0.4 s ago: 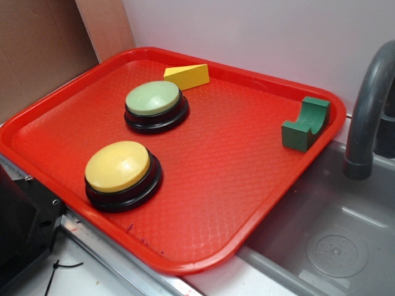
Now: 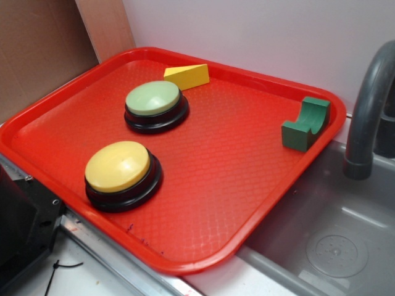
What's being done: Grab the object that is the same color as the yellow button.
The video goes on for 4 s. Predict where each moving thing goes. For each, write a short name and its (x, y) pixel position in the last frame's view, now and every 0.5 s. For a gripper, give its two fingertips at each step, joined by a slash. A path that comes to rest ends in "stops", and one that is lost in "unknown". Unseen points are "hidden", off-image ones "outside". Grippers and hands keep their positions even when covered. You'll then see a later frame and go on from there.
yellow wedge block: (187, 76) (187, 76) (187, 76) (187, 76) (187, 76) (182, 66) (175, 50) (167, 33) (163, 23)
robot's right gripper: outside (53, 5)/(83, 22) (105, 37)/(136, 49) (142, 48)/(174, 58) (165, 62)/(195, 72) (180, 80)/(206, 92) (182, 83)/(198, 91) (174, 56)/(195, 64) (167, 27)/(192, 31)

